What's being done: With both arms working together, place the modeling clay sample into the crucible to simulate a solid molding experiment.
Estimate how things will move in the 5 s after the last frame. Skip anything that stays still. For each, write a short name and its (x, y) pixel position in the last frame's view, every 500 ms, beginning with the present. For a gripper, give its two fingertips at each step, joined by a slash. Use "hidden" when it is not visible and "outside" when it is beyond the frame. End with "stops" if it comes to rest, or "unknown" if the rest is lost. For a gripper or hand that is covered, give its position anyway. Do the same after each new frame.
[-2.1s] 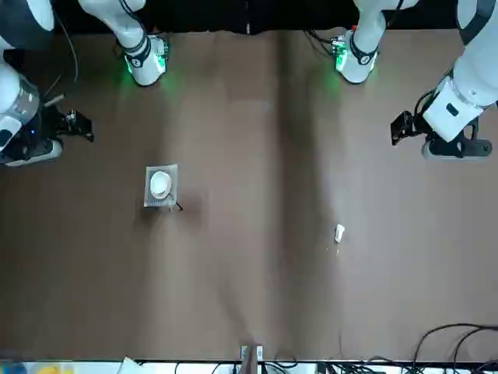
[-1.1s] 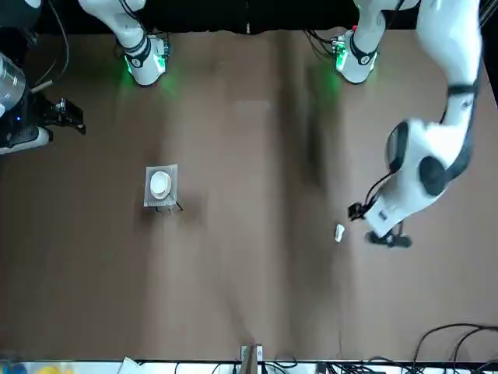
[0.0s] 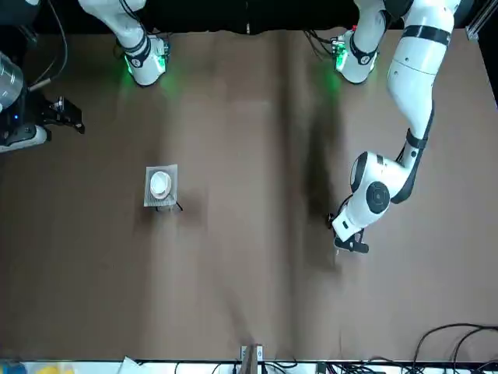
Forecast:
white modeling clay piece: hidden hidden hidden hidden (337, 234) (319, 221) (294, 204) (272, 189) (259, 179) (249, 175) (247, 175)
left gripper: (84, 134)/(84, 128) (84, 134)/(84, 128) (83, 134)/(83, 128) (83, 134)/(83, 128) (83, 134)/(83, 128) (91, 134)/(91, 127) (102, 133)/(102, 127) (123, 140)/(123, 134) (146, 163)/(146, 157) (149, 179)/(149, 174) (154, 181)/(154, 176)
right gripper: (331, 229)/(342, 230) (333, 228)/(342, 229) (335, 228)/(342, 229) (334, 228)/(342, 229) (333, 229)/(340, 230) (314, 218)/(321, 217) (288, 201)/(295, 199) (267, 185)/(274, 183) (254, 175)/(261, 172) (244, 171)/(252, 169) (242, 171)/(251, 168)

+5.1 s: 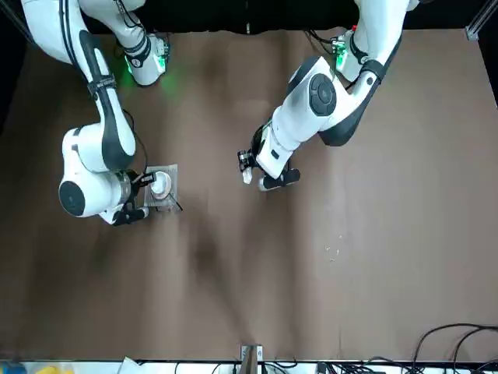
white modeling clay piece: (247, 175) (248, 176) (248, 177) (247, 177) (240, 171) (231, 166) (221, 164) (219, 165) stops
small white crucible: (160, 182) (160, 182) (160, 181) (160, 178) (175, 169) (200, 160) (217, 161) stops
left gripper: (154, 182)/(154, 176) (156, 183)/(155, 178) (157, 184)/(156, 180) (157, 181)/(156, 177) (170, 172)/(169, 168) (195, 162)/(195, 157) (212, 162)/(212, 157) stops
right gripper: (242, 171)/(251, 168) (244, 172)/(251, 170) (244, 173)/(252, 171) (242, 173)/(251, 171) (236, 167)/(244, 165) (226, 162)/(234, 159) (217, 160)/(224, 158) (215, 161)/(222, 158) stops

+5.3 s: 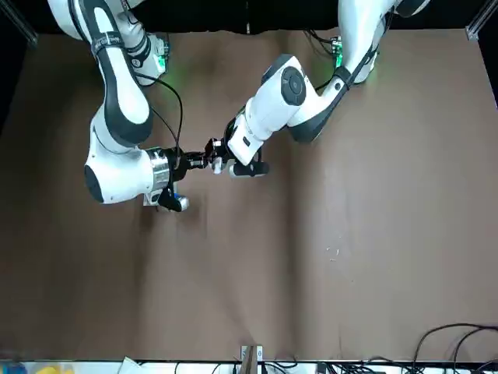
white modeling clay piece: (217, 164) (218, 166) (219, 167) (219, 170) (211, 175) (193, 185) (174, 195) (166, 190) (161, 186) stops
small white crucible: (216, 160) (217, 161) (217, 161) (217, 165) (209, 172) (190, 182) (171, 192) (164, 187) (160, 183) stops
left gripper: (212, 161)/(212, 157) (212, 162)/(212, 158) (212, 163)/(212, 159) (212, 166)/(212, 161) (204, 172)/(204, 167) (185, 182)/(185, 177) (167, 192)/(167, 188) (158, 189)/(158, 185) (154, 185)/(154, 181) stops
right gripper: (212, 162)/(223, 160) (212, 164)/(224, 161) (212, 165)/(225, 163) (215, 166)/(226, 163) (230, 170)/(240, 168) (263, 181)/(271, 179) (296, 192)/(303, 189) (346, 188)/(353, 184) (377, 182)/(383, 178) (379, 170)/(385, 165) (384, 154)/(389, 149)

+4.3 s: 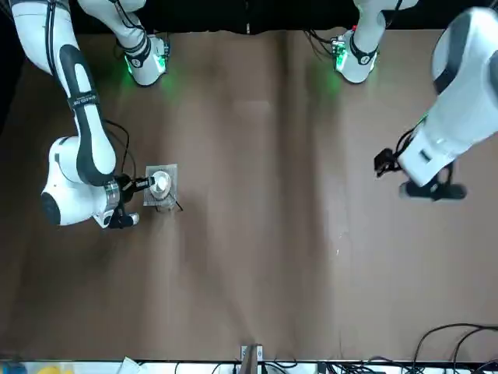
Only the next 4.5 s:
left gripper: (155, 183)/(154, 179) (155, 183)/(154, 179) (155, 183)/(155, 179) (156, 183)/(155, 179) (156, 184)/(156, 179) (156, 185)/(156, 179) (154, 182)/(153, 177) (141, 178)/(140, 173) (113, 159)/(113, 153) (95, 142)/(95, 136)
right gripper: (377, 177)/(384, 172) (383, 156)/(389, 150) stops

